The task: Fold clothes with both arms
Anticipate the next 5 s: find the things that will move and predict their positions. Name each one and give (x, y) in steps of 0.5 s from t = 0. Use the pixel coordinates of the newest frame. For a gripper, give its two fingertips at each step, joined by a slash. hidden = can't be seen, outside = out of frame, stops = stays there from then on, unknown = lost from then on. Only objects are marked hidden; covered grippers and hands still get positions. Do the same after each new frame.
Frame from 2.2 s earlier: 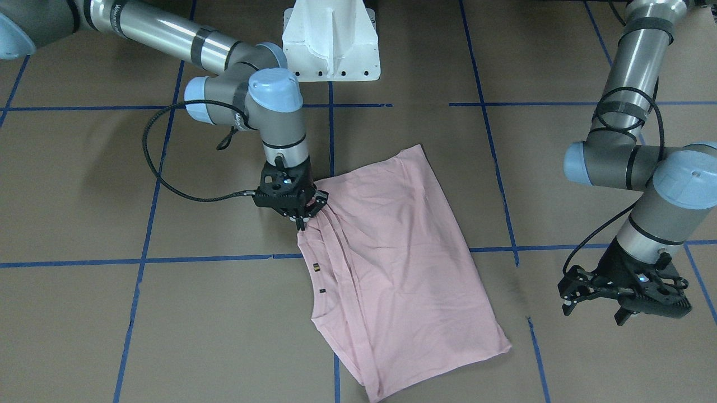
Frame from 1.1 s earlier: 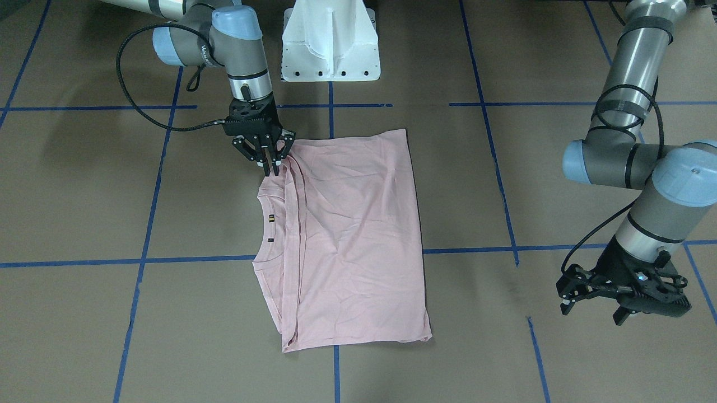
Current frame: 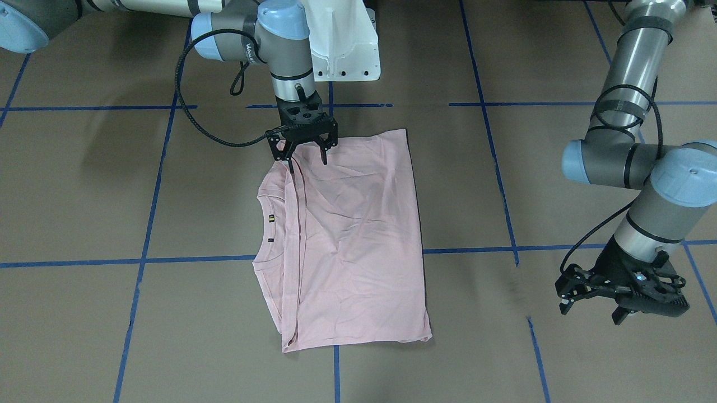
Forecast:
robot's left gripper: (612, 321)/(563, 311) (611, 321)/(562, 311) (610, 321)/(561, 311) (610, 321)/(561, 311) (610, 321)/(561, 311) (609, 321)/(561, 311) (609, 321)/(560, 310) (606, 320)/(558, 310) (576, 294)/(531, 285) (507, 202)/(472, 193) (443, 160)/(421, 159)
robot's right gripper: (323, 166)/(295, 174) (309, 176)/(300, 179) (306, 178)/(296, 180) (304, 177)/(295, 179) (299, 177)/(298, 177) (292, 178)/(292, 178) (266, 176)/(266, 176) (275, 173)/(262, 176) (297, 148)/(258, 158) (294, 130)/(256, 139) (293, 132)/(255, 140)

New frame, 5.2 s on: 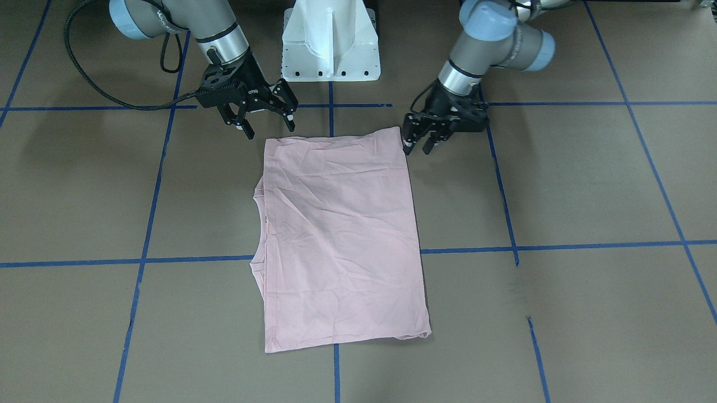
robot's left gripper: (426, 154)/(406, 154) (405, 145)/(386, 146) (403, 140)/(386, 140) (400, 135)/(383, 135) (397, 135)/(384, 135) (389, 134)/(389, 134) stops
robot's right gripper: (293, 132)/(255, 140) (293, 131)/(256, 139) (294, 131)/(256, 139) (294, 131)/(256, 139) (294, 131)/(256, 139) (293, 135)/(257, 139) (296, 144)/(271, 138) (297, 146)/(278, 138) (302, 146)/(283, 137) (303, 153)/(284, 145) (300, 155)/(284, 147)

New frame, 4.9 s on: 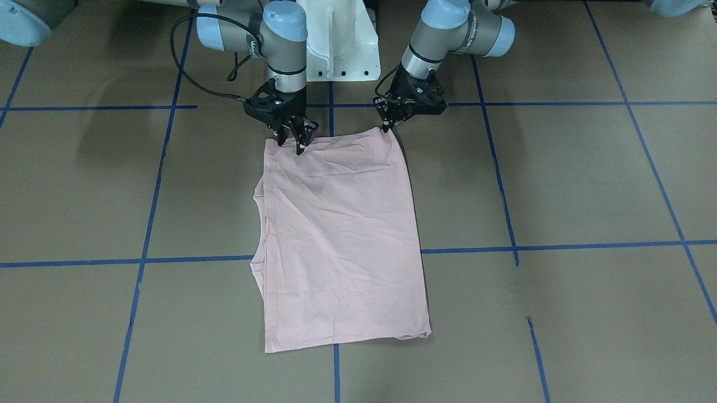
pink shirt: (341, 241) (341, 241) (341, 238) (340, 206) (340, 174) (341, 159) (344, 176) (347, 193) (348, 199) stops
robot's left gripper: (385, 132)/(384, 132) (384, 132)/(384, 132) (384, 131)/(383, 131) (383, 130)/(383, 130) (381, 77)/(381, 77) (389, 48)/(388, 47) (402, 102)/(402, 102) (410, 149)/(409, 149) (417, 179)/(416, 179) (420, 188)/(419, 188) (451, 188)/(419, 184)
robot's right gripper: (301, 155)/(283, 147) (299, 155)/(285, 149) (295, 154)/(290, 152) (294, 153)/(292, 152) (288, 114)/(286, 114) (283, 89)/(281, 88) (304, 148)/(302, 147) (312, 188)/(310, 187) (314, 208)/(312, 207) (312, 213)/(309, 212) (339, 207)/(310, 202)

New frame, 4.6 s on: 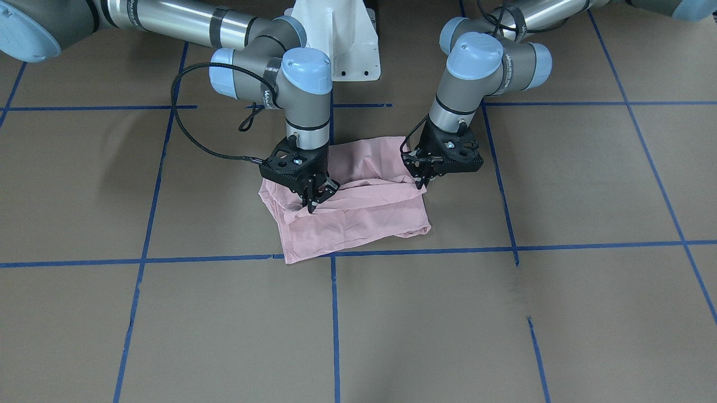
pink shirt: (348, 199) (348, 199) (348, 199) (348, 199) (348, 199) (348, 199) (348, 199) (352, 201) (361, 205) stops
robot's left gripper: (422, 188)/(418, 188) (460, 188)/(422, 182) (466, 189)/(426, 183) (466, 188)/(426, 182) (465, 188)/(425, 182) (445, 182)/(406, 179) (419, 189)/(383, 190) (442, 213)/(405, 215) (498, 248)/(457, 248) (483, 249)/(447, 250) (454, 242)/(439, 243)
robot's right gripper: (318, 213)/(309, 210) (347, 202)/(308, 197) (351, 188)/(312, 192) (344, 211)/(305, 214) (324, 268)/(282, 269) (310, 285)/(263, 288) stops

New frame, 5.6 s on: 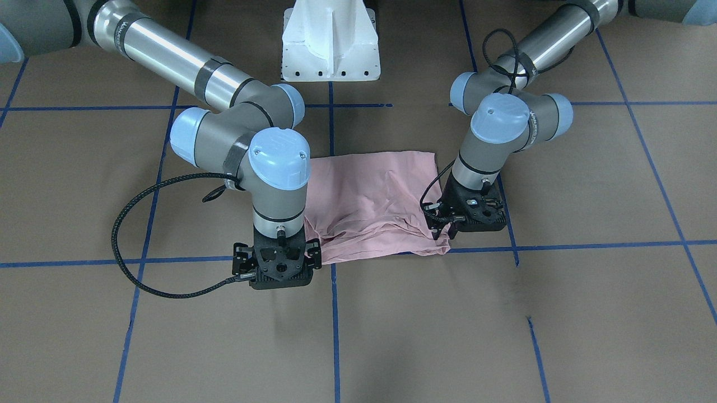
robot's left gripper: (450, 237)/(434, 238) (446, 232)/(435, 232) (446, 230)/(445, 230) (452, 231)/(452, 231) (462, 233)/(456, 233) (484, 232)/(450, 230) (488, 231)/(448, 229) stops
robot's right gripper: (302, 281)/(254, 285) (300, 279)/(252, 283) (300, 279)/(252, 283) (300, 278)/(253, 282) (309, 271)/(262, 275) (340, 247)/(298, 255) (345, 238)/(306, 246) (336, 240)/(324, 243) (336, 239)/(324, 241) (329, 241)/(329, 241) (316, 250)/(316, 250)

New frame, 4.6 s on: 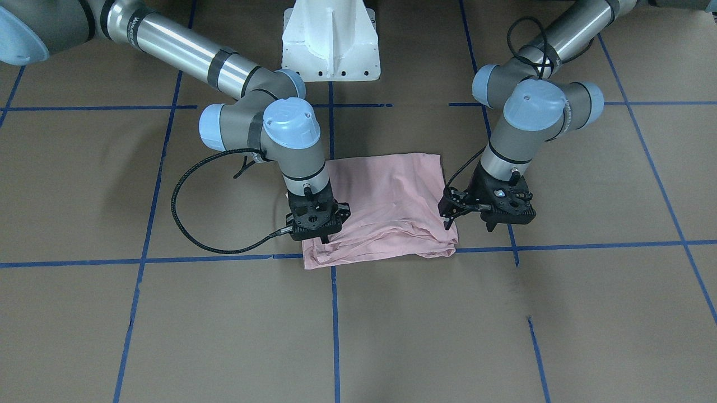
robot's left gripper: (486, 230)/(447, 228) (485, 229)/(445, 226) (483, 226)/(444, 223) (519, 198)/(476, 190) (677, 185)/(622, 173) outside outside outside outside outside outside
robot's right gripper: (327, 244)/(327, 244) (314, 250)/(314, 250) (314, 256)/(296, 259) (236, 248)/(186, 257) (22, 217)/outside outside outside outside stops

